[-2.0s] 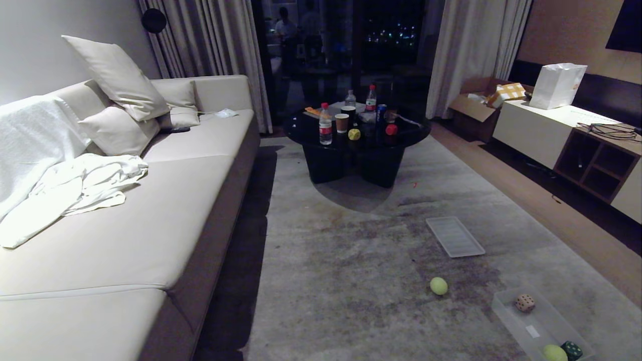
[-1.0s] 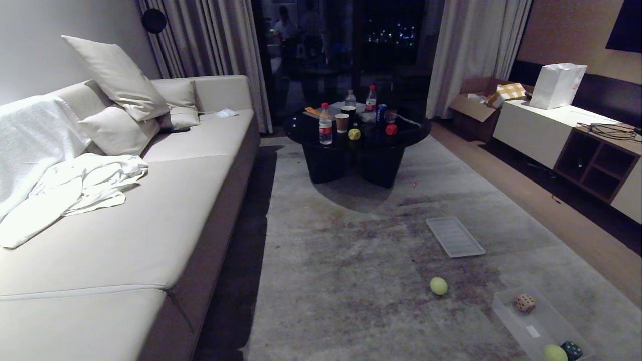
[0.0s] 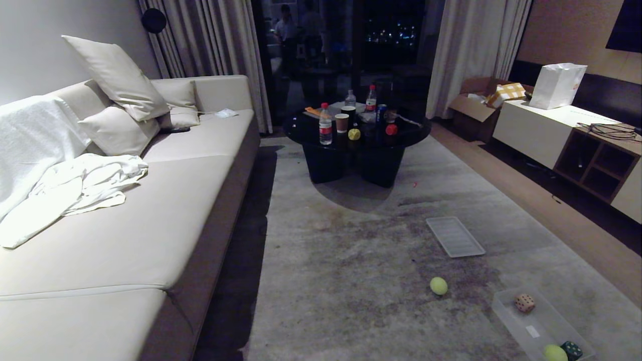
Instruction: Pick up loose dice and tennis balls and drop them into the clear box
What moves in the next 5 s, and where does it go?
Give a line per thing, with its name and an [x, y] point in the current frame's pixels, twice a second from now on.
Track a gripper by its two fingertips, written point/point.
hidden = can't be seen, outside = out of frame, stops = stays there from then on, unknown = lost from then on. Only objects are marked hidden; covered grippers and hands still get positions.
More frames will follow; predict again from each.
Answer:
yellow-green tennis ball: [438, 286] [438, 286] [438, 286] [448, 304] [459, 330] [474, 357] [461, 357] [444, 353] [399, 333] [386, 322] [386, 307]

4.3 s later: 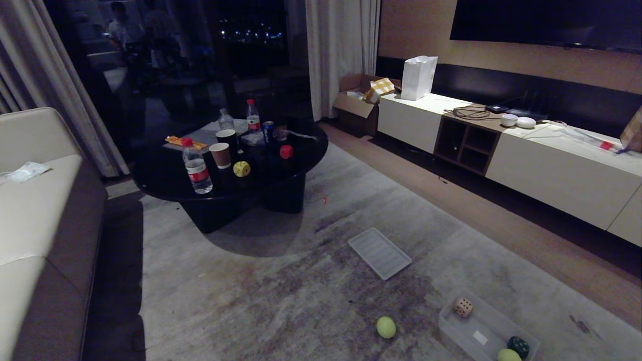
yellow-green tennis ball: [386, 327] [386, 312] [386, 297] [387, 283] [388, 270] [391, 258] [394, 246] [397, 235] [401, 225] [401, 223] [425, 232]

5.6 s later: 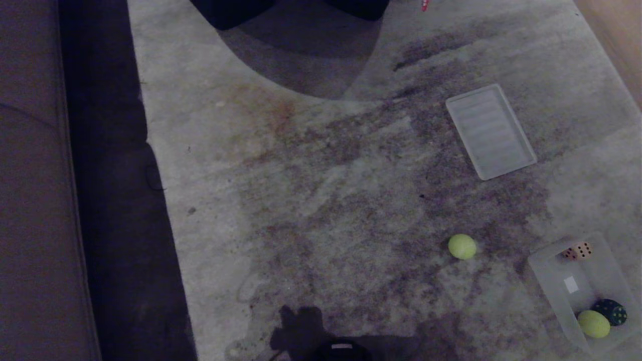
yellow-green tennis ball: [461, 247] [472, 252] stops
robot's right gripper: outside outside outside [618, 295]/[620, 295] [532, 263]/[533, 263] [486, 265]/[508, 269] [467, 261]/[501, 267] [461, 252]/[499, 260] [458, 251]/[496, 259] [455, 251]/[491, 259] [462, 251]/[484, 256]

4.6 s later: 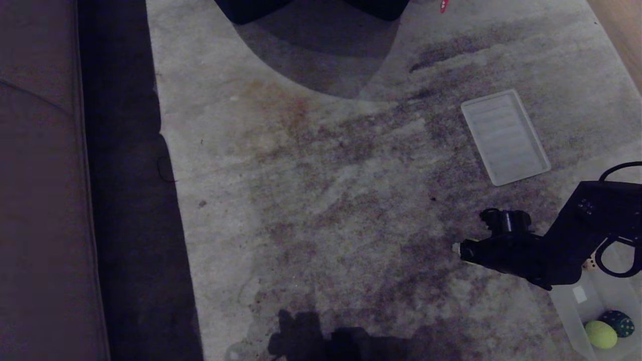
yellow-green tennis ball: [472, 252] [478, 252] [522, 249] [588, 282] hidden hidden hidden hidden hidden hidden hidden
robot's right gripper: [457, 250]/[487, 256] [466, 251]/[489, 255] [504, 248]/[532, 251] [596, 310]/[635, 313] outside outside stops

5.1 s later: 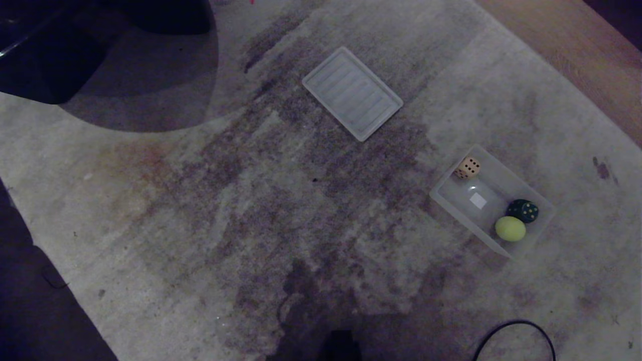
yellow-green tennis ball: hidden hidden hidden hidden hidden hidden hidden [593, 205] [554, 191] [546, 188] [528, 158]
robot's right gripper: outside outside outside outside outside outside [640, 250]/outside [570, 187]/[603, 200] [542, 184]/[569, 197] [533, 192]/[572, 209] [558, 206]/[602, 225]

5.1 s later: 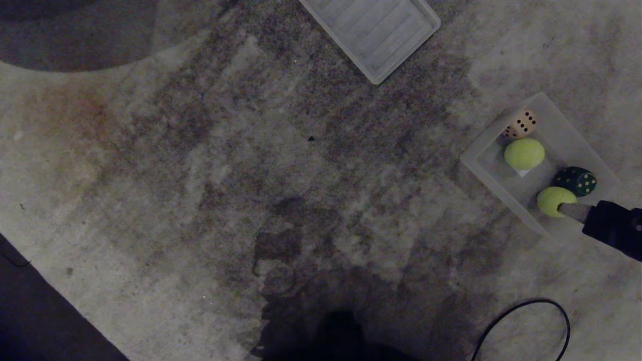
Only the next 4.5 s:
yellow-green tennis ball: [525, 153] [526, 156] [526, 158] [526, 158] [526, 158] [526, 158] [511, 167] [495, 177] [480, 190] [469, 203]
robot's right gripper: [566, 210]/[605, 227] [628, 290]/[629, 291] outside outside outside stops

